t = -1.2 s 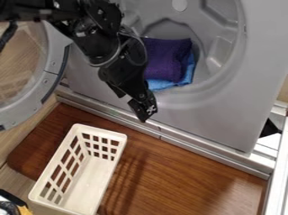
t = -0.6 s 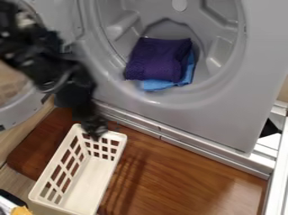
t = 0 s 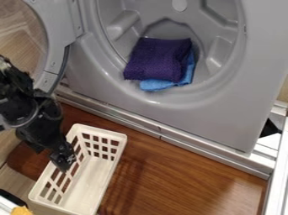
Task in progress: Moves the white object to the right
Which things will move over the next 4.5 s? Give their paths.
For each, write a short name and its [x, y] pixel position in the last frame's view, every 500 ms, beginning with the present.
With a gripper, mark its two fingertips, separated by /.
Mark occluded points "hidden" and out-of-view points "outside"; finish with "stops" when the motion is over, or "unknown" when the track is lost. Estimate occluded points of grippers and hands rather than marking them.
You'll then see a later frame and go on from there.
white plastic basket: [80, 172] [80, 172] [80, 172] [97, 166] [122, 158] [169, 162] [211, 180] [222, 191] stops
black robot gripper: [38, 152]/[64, 171] [34, 163]/[58, 178] [42, 170]/[55, 179] [62, 161]/[70, 167] [89, 151]/[93, 156] [132, 156]/[137, 161] [172, 176]/[178, 181] [178, 184]/[193, 194] [168, 181]/[198, 197] [148, 151]/[178, 174]

